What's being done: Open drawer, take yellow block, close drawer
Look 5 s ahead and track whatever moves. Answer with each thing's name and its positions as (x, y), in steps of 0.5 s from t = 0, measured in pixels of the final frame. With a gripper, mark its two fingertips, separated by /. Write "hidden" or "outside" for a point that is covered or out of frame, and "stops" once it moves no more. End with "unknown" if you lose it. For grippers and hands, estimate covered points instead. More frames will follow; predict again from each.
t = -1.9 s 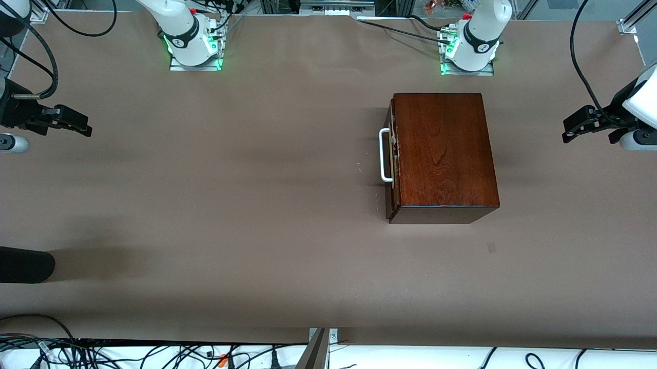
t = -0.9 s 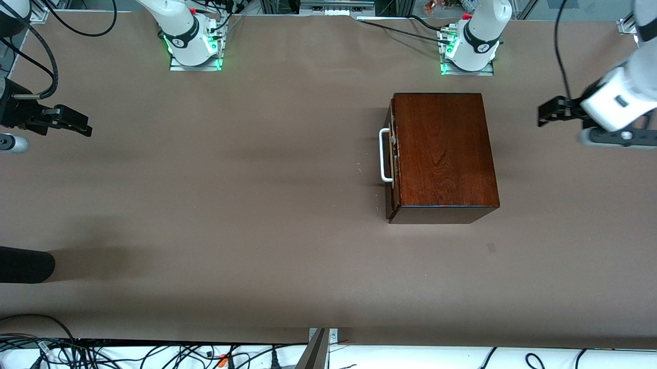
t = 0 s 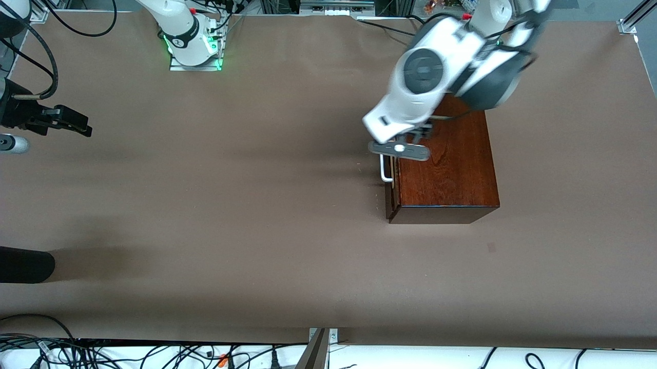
wooden drawer with white handle: (430, 157) (430, 157) (430, 157) (430, 157) (430, 157) (429, 157) (427, 157) (422, 157) (415, 157) (407, 157) (404, 157)
robot's left gripper: (381, 131)/(414, 136) (358, 143)/(388, 145) (354, 148)/(383, 147) (355, 150)/(383, 149) (355, 152)/(383, 151) (353, 155)/(381, 152) (352, 156)/(379, 153) (346, 157)/(374, 153) (339, 157)/(367, 153) (330, 157)/(359, 154) (328, 156)/(356, 153)

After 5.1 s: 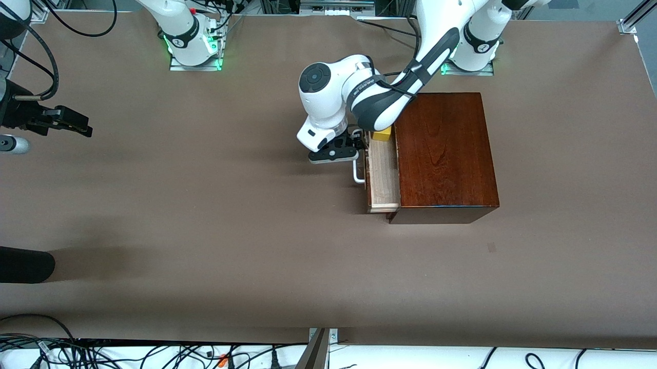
yellow block: (382, 130) (371, 130) (371, 130) hidden (371, 130) stops
robot's left gripper: (326, 156)/(355, 153) (314, 157)/(343, 155) (319, 148)/(349, 146) (360, 132)/(397, 131) (445, 132)/(487, 135) (528, 132)/(572, 139) (563, 125)/(608, 127) (559, 123)/(603, 125) (559, 123)/(603, 125) (558, 123)/(602, 125) (553, 121)/(597, 125)
robot's right gripper: (48, 132)/(89, 133) (48, 132)/(89, 133) (48, 132)/(89, 133) (51, 133)/(91, 133) (110, 123)/(147, 132) (217, 82)/(241, 108) (313, 83)/(319, 114) (360, 94)/(358, 122) (370, 108)/(367, 136) (369, 115)/(367, 141) (369, 118)/(368, 143)

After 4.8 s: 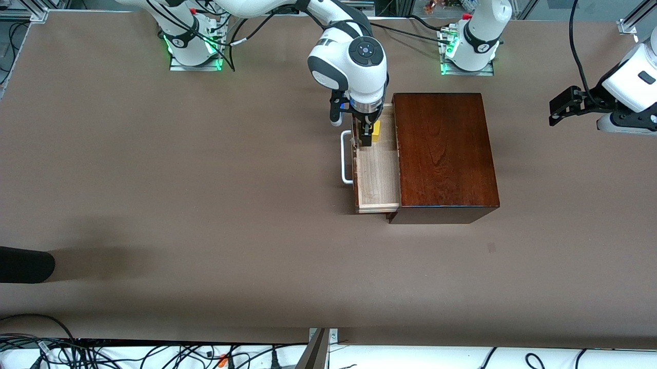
yellow block: (371, 130) (364, 126) (357, 122) (292, 143) (207, 174) (139, 204) (152, 235) (158, 245) stops
robot's left gripper: (552, 122)/(597, 125) (554, 122)/(598, 125) (552, 121)/(596, 125) (551, 121)/(596, 124) (551, 120)/(596, 123) (538, 109)/(581, 114) (462, 89)/(498, 106) (399, 93)/(419, 124) (362, 108)/(365, 142) (342, 117)/(339, 148) (341, 131)/(336, 159)
robot's right gripper: (369, 117)/(368, 143) (371, 126)/(370, 141) (364, 115)/(363, 133) (281, 121)/(290, 140) (170, 160)/(186, 173) (122, 205)/(139, 210) (141, 235)/(157, 237) (148, 246)/(164, 246) (147, 247)/(166, 246) (135, 241)/(164, 241) (100, 210)/(134, 211)

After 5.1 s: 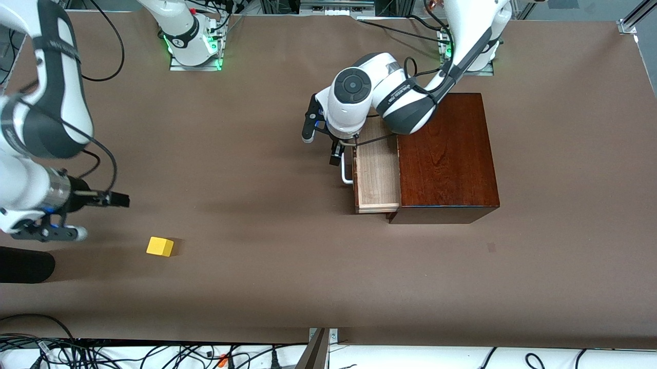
wooden drawer with white handle: (391, 157) (391, 157) (391, 157) (392, 157) (395, 157) (398, 157) (403, 157) (409, 157) (418, 157) (429, 157) (432, 157)
robot's left gripper: (342, 132)/(336, 159) (342, 135)/(335, 161) (342, 135)/(335, 161) (336, 134)/(330, 160) (337, 134)/(331, 160) (342, 133)/(336, 159) (351, 134)/(347, 161) (357, 135)/(355, 163) (361, 136)/(361, 163) (380, 152)/(381, 181) (375, 154)/(376, 182)
robot's right gripper: (92, 202)/(127, 203) (65, 164)/(102, 167) (51, 132)/(90, 135) (46, 121)/(86, 125) (40, 122)/(81, 126) (42, 122)/(83, 126) stops

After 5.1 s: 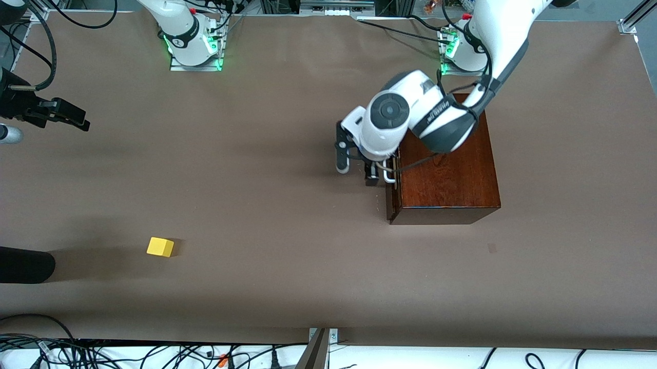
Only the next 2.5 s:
robot's left gripper: (367, 149)/(368, 178) (391, 124)/(402, 155) (462, 127)/(490, 154) (537, 139)/(581, 154) (566, 135)/(612, 137) (559, 135)/(602, 136)

